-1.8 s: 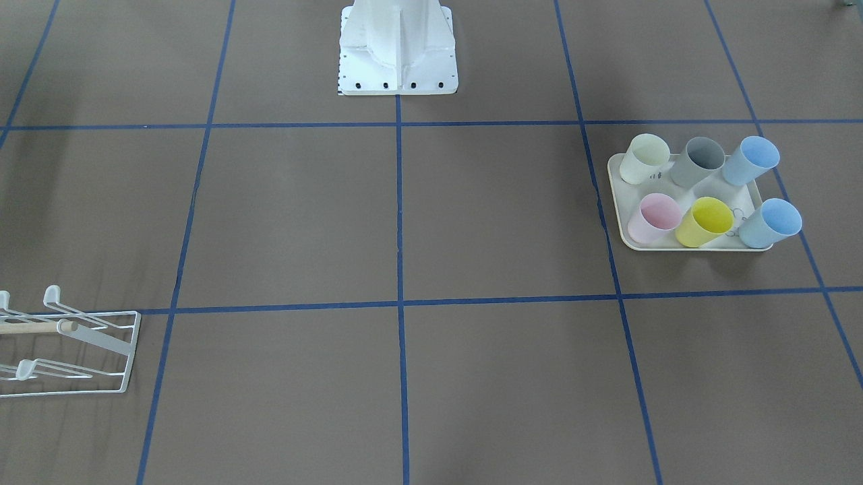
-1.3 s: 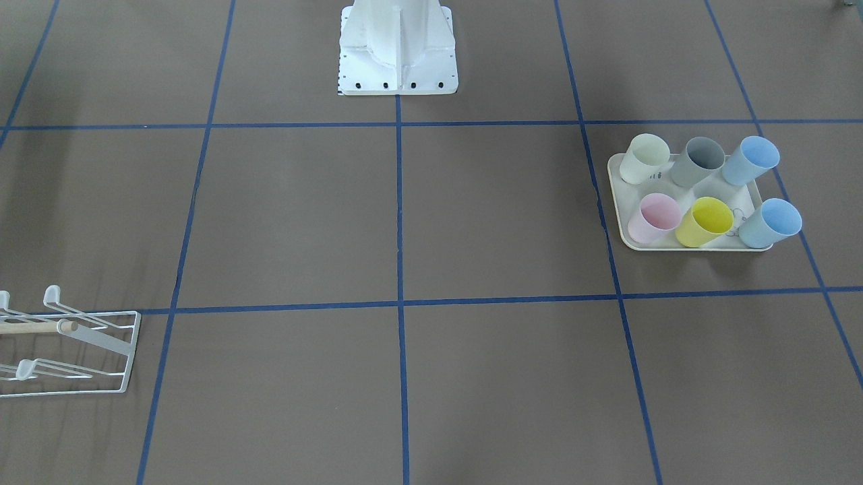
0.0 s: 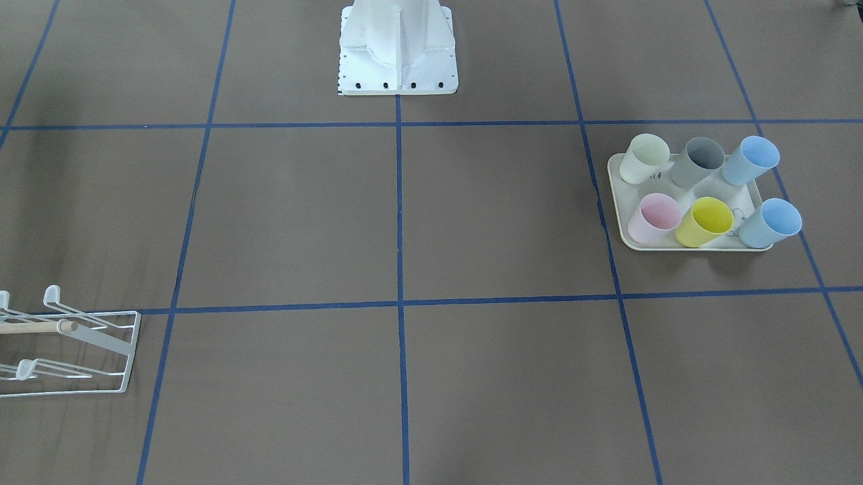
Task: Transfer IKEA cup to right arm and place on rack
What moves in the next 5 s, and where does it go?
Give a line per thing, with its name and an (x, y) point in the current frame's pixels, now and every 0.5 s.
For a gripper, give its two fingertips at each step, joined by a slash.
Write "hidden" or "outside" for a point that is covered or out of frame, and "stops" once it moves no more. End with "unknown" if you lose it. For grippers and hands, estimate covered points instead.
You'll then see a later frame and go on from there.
light blue cup: (770, 224) (770, 224) (770, 224) (770, 224) (770, 224) (770, 224) (770, 224) (775, 222) (785, 219) (795, 215) (783, 207)
robot's left gripper: outside outside outside/(830, 187) outside/(814, 191) (832, 209)/(789, 201) (816, 219)/(790, 214) (811, 225)/(792, 221) (800, 224)/(799, 224) (798, 224)/(797, 223) (810, 220)/(809, 220) (847, 208)/(847, 207)
robot's right gripper: outside (42, 190)/outside (213, 189)/(162, 223) (312, 191)/(265, 222) (332, 190)/(287, 221) (333, 190)/(288, 220) (332, 191)/(288, 221) (333, 192)/(288, 221) (333, 192)/(288, 222) (347, 203)/(303, 234) (374, 214)/(341, 252)

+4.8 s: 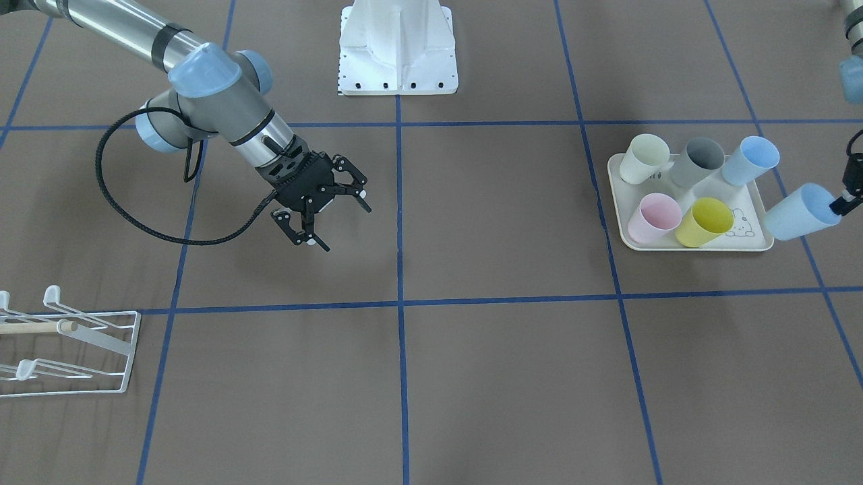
light blue cup: (801, 213) (749, 197) (697, 181) (639, 165) (544, 151) (450, 136) (428, 140) (416, 146) (414, 149) (411, 152) (407, 161)
robot's left gripper: (835, 212)/(835, 212) (846, 184)/(846, 184) (795, 144)/(795, 144) (671, 170)/(671, 170) (534, 153)/(534, 153) (476, 140)/(476, 140) (459, 148)/(459, 147) (445, 150)/(445, 150) stops
robot's right gripper: (366, 212)/(329, 247) (388, 213)/(359, 254) (397, 200)/(372, 243) (398, 187)/(375, 232) (398, 170)/(378, 215) (404, 149)/(390, 193) (406, 147)/(394, 189) (407, 146)/(395, 188) (408, 144)/(397, 185) (411, 145)/(400, 183) (412, 148)/(404, 179)

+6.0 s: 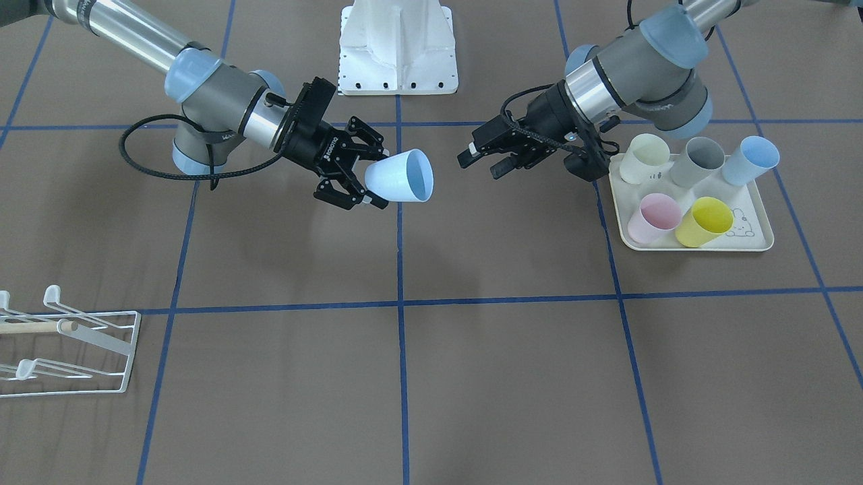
light blue cup: (399, 178) (280, 222) (161, 266) (94, 291) hidden hidden hidden hidden hidden hidden hidden
robot's left gripper: (491, 174)/(461, 162) (559, 178)/(516, 167) (658, 163)/(609, 150) (680, 160)/(630, 147) stops
robot's right gripper: (400, 171)/(387, 203) (350, 200)/(332, 229) (186, 254)/(169, 284) outside outside outside outside outside outside outside outside

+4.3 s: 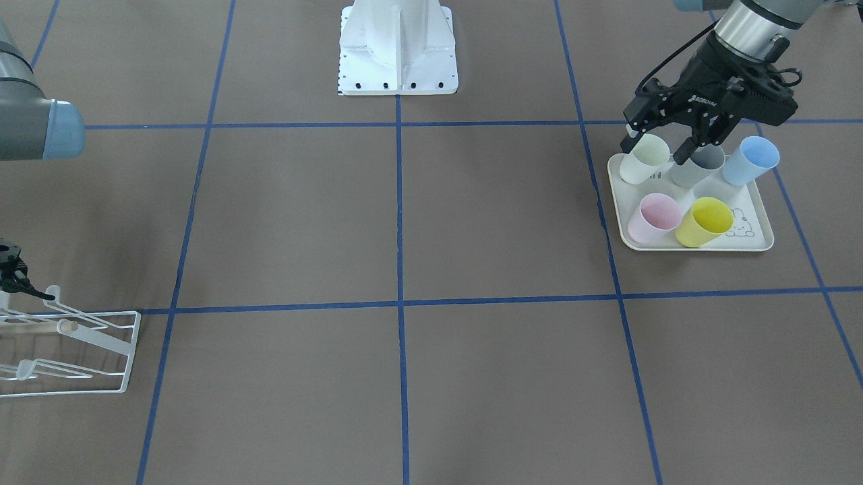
robot's left gripper: (674, 162)/(625, 150) (674, 162)/(626, 151) (675, 164)/(626, 153) (676, 165)/(627, 155) (677, 165)/(628, 154) (713, 166)/(661, 152) (763, 166)/(709, 153) (783, 173)/(734, 161) (779, 192)/(733, 186) (771, 215)/(729, 212) (761, 220)/(729, 217)
robot's right gripper: outside outside outside outside outside outside (76, 288)/(39, 337) (210, 223)/(167, 267) (246, 206)/(207, 249) stops

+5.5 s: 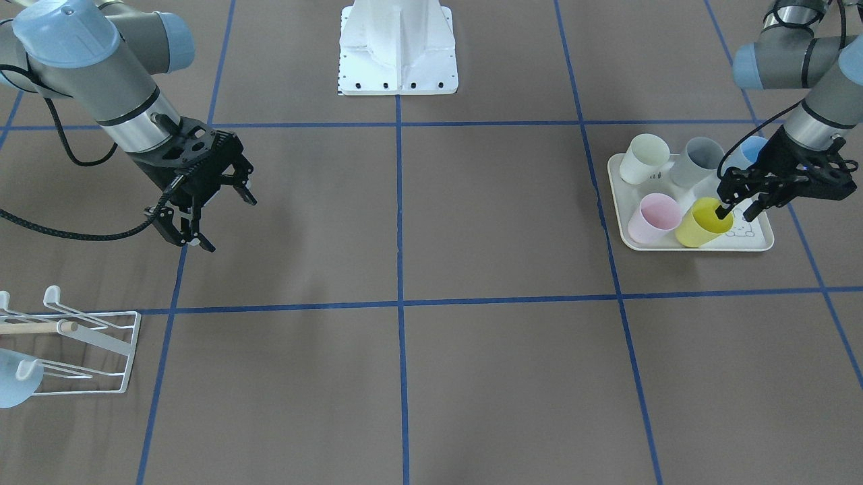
yellow cup: (704, 222) (708, 221) (712, 221) (716, 220) (648, 198) (571, 174) (496, 151) (466, 145) (436, 140) (411, 136) (410, 135)
robot's left gripper: (744, 219)/(718, 216) (735, 220)/(727, 219) (733, 217)/(732, 217) (760, 211)/(759, 211) (766, 187)/(766, 187) (686, 165)/(685, 165) (528, 151)/(528, 150) (472, 150)/(471, 150) (449, 139)/(448, 138) (441, 137)/(440, 137) (439, 135)/(438, 135)
robot's right gripper: (251, 205)/(213, 247) (250, 204)/(213, 247) (254, 203)/(218, 245) (277, 197)/(246, 240) (313, 192)/(288, 235) (351, 181)/(333, 223) (378, 162)/(361, 202) (395, 148)/(380, 188) (402, 141)/(386, 182) (403, 140)/(388, 180) (404, 134)/(388, 175)

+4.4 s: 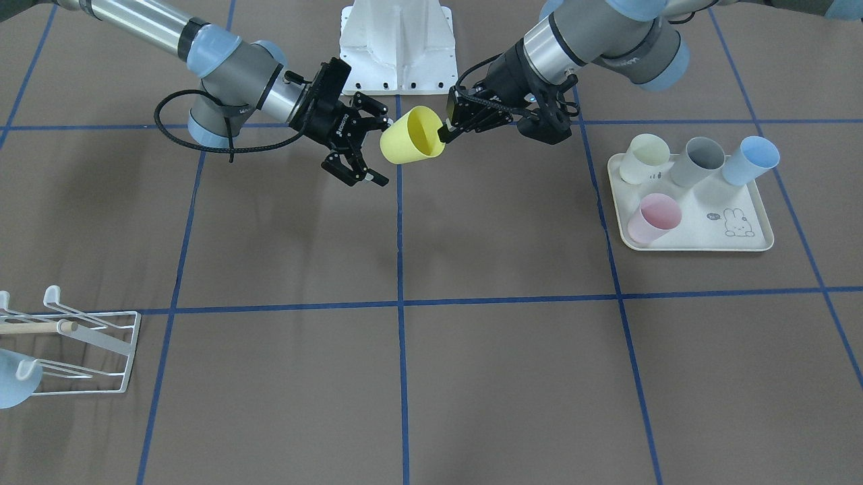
yellow cup: (411, 136) (410, 135) (409, 133) (407, 132) (402, 142) (395, 153) (365, 173) (283, 212) (202, 251) (131, 293) (64, 336)
robot's left gripper: (442, 137)/(441, 137) (439, 136)/(438, 135) (437, 135)/(436, 135) (437, 135)/(436, 134) (436, 134)/(435, 134) (448, 136)/(430, 131) (497, 158)/(457, 149) (589, 167)/(540, 158) (700, 164)/(646, 154) (714, 163)/(660, 153) (713, 164)/(658, 154)
robot's right gripper: (403, 140)/(387, 181) (403, 135)/(387, 176) (406, 131)/(391, 171) (409, 129)/(396, 166) (410, 135)/(399, 164) (407, 140)/(395, 169) (380, 180)/(363, 208) (320, 209)/(302, 234) (195, 246)/(183, 273) (14, 308)/(22, 341) outside

